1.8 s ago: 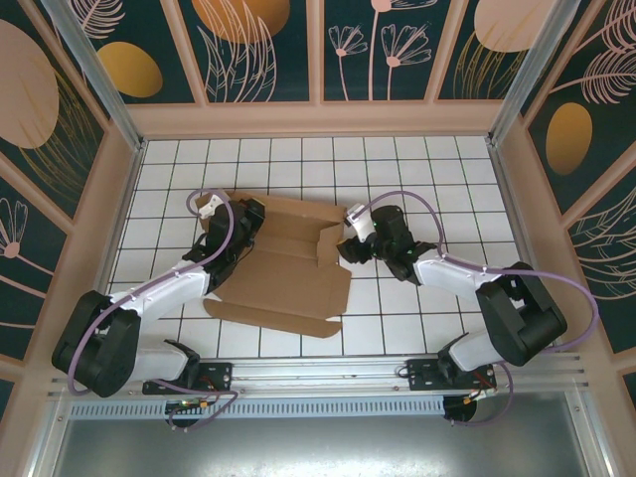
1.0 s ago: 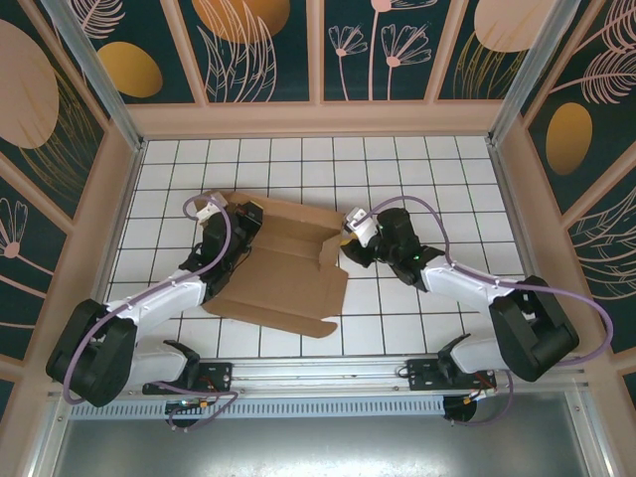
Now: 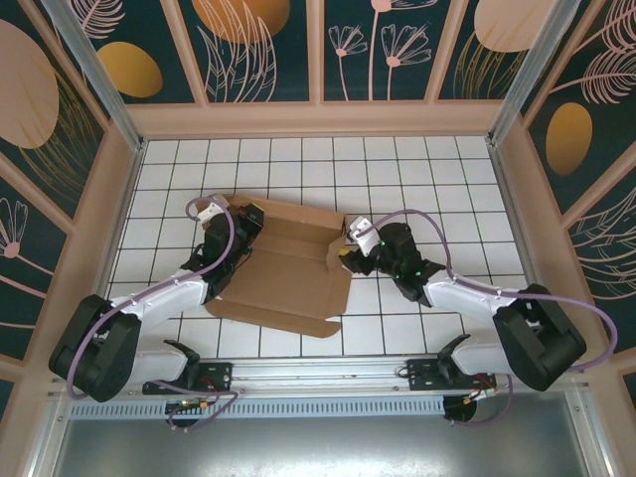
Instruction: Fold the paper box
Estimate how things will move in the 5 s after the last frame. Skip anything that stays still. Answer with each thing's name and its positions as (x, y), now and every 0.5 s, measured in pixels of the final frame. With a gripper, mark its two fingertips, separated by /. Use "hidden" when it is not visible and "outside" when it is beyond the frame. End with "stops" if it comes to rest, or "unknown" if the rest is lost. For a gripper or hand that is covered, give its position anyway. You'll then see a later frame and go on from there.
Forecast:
brown cardboard box: (278, 263) (279, 262) (281, 261) (286, 254) (290, 249) (291, 248) (292, 249) (293, 249) (299, 247) (305, 245) (309, 243)
robot's left gripper: (257, 207)/(257, 207) (257, 206)/(257, 206) (256, 208)/(256, 207) (256, 205)/(256, 205) (258, 203)/(258, 203) (259, 205)/(259, 205) (261, 206)/(261, 206) (261, 205)/(261, 205) (259, 212)/(262, 203) (232, 212)/(250, 200) (234, 205)/(249, 195)
robot's right gripper: (342, 250)/(357, 235) (333, 246)/(350, 229) (332, 230)/(348, 219) (341, 207)/(342, 206) (340, 196)/(342, 196) (342, 212)/(361, 204) (343, 216)/(361, 206) (342, 212)/(347, 209) (346, 206)/(349, 205) (358, 205)/(360, 204) (359, 206)/(363, 205)

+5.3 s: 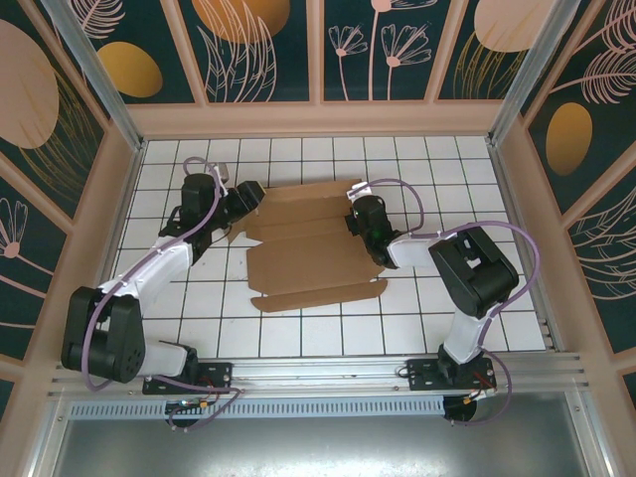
robot's left gripper: (250, 197)/(261, 189) (255, 198)/(263, 191) (260, 196)/(261, 195) (236, 189)/(240, 187) (254, 227)/(254, 227) (244, 218)/(245, 218) (240, 228)/(241, 227) (243, 229)/(244, 228) (262, 230)/(265, 228) (251, 217)/(255, 214) (190, 220)/(193, 218)

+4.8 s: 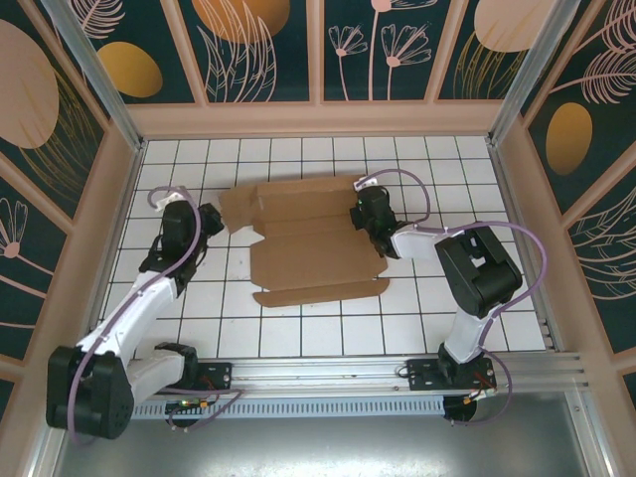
robot's left gripper: (208, 210)/(211, 208) (206, 229)/(211, 225) (227, 211)/(237, 209) (244, 213)/(256, 213) (250, 220)/(263, 220) (250, 214)/(265, 216) (253, 199)/(272, 202) (256, 196)/(259, 197) (254, 195)/(255, 195) (246, 203)/(263, 202) (242, 201)/(265, 200)

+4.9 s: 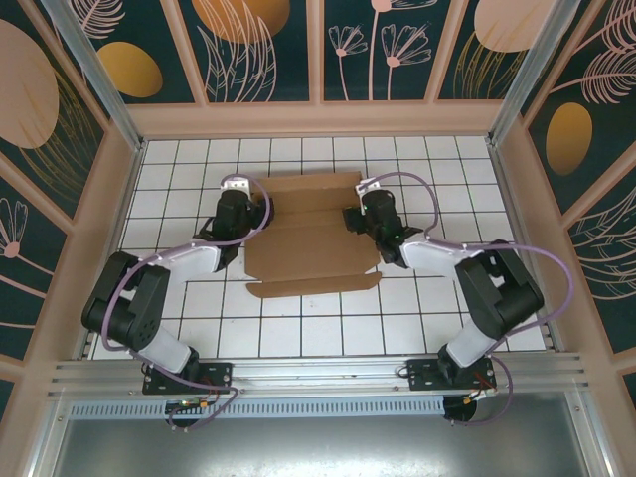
brown cardboard box: (311, 236) (311, 236) (311, 236) (311, 236) (311, 236) (310, 233) (315, 213) (325, 203) (307, 215) (303, 215) (309, 212)
robot's left gripper: (243, 202)/(266, 200) (234, 203)/(256, 201) (236, 185)/(255, 177) (243, 192)/(259, 184) (215, 165)/(237, 158) (217, 183)/(237, 178) (215, 183)/(236, 178) (180, 167)/(204, 157) (186, 183)/(207, 172) (195, 213)/(216, 202) (196, 231)/(219, 222)
robot's right gripper: (351, 209)/(375, 202) (357, 197)/(382, 191) (357, 174)/(380, 172) (357, 182)/(379, 180) (308, 185)/(330, 164) (304, 197)/(317, 175) (313, 161)/(323, 153) (344, 205)/(354, 206) (337, 212)/(360, 212) (350, 218)/(362, 217) (358, 223)/(372, 226)

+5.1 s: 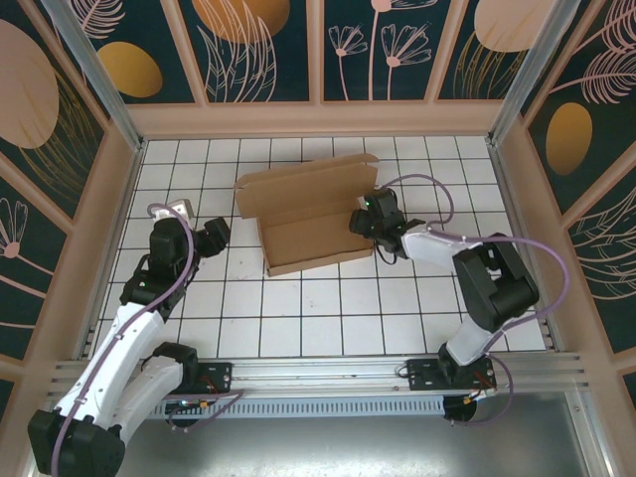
brown cardboard box: (311, 212) (310, 211) (314, 207) (317, 204) (321, 201) (324, 197) (326, 194) (325, 193) (322, 193) (317, 194) (314, 193)
robot's left gripper: (195, 229)/(219, 221) (194, 216)/(215, 210) (203, 213)/(222, 206) (204, 220)/(221, 208) (191, 213)/(208, 201) (214, 195)/(235, 191) (244, 157)/(262, 165) (257, 157)/(270, 168) (264, 148)/(273, 157) (262, 164)/(264, 166) (257, 169)/(258, 169)
robot's right gripper: (357, 220)/(375, 224) (365, 207)/(380, 209) (359, 202)/(373, 202) (359, 226)/(369, 227) (370, 229)/(375, 231) (374, 200)/(389, 201) (383, 195)/(401, 187) (384, 186)/(400, 175) (383, 186)/(391, 179) (375, 180)/(375, 180) (366, 175)/(366, 175)

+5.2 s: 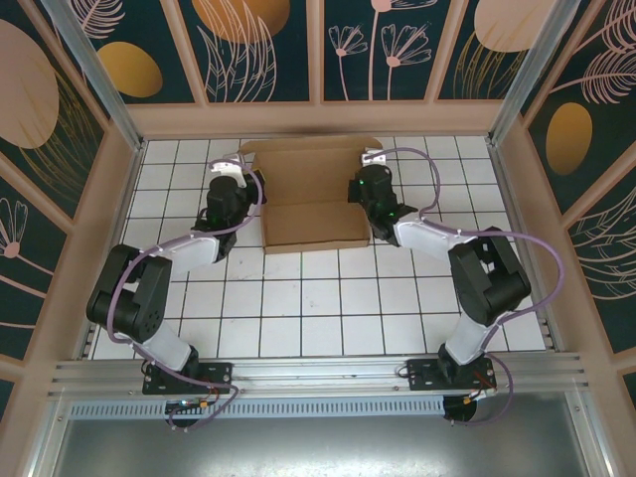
brown cardboard box: (314, 193) (311, 196) (310, 197) (310, 207) (309, 220) (308, 230) (304, 237) (303, 243) (305, 241) (307, 238) (309, 236)
robot's left gripper: (257, 171)/(257, 171) (258, 177)/(262, 176) (257, 177)/(261, 176) (258, 190)/(258, 190) (256, 201)/(256, 201) (254, 212)/(254, 212) (252, 216)/(252, 216) (251, 222)/(251, 222) (254, 222)/(254, 222) stops
robot's right gripper: (362, 175)/(362, 175) (355, 176)/(355, 176) (355, 176)/(355, 176) (361, 191)/(361, 191) (362, 204)/(362, 204) (359, 211)/(360, 211) (358, 218)/(358, 218) (357, 227)/(358, 227) (359, 220)/(359, 220) (356, 205)/(356, 205) (360, 222)/(362, 222)

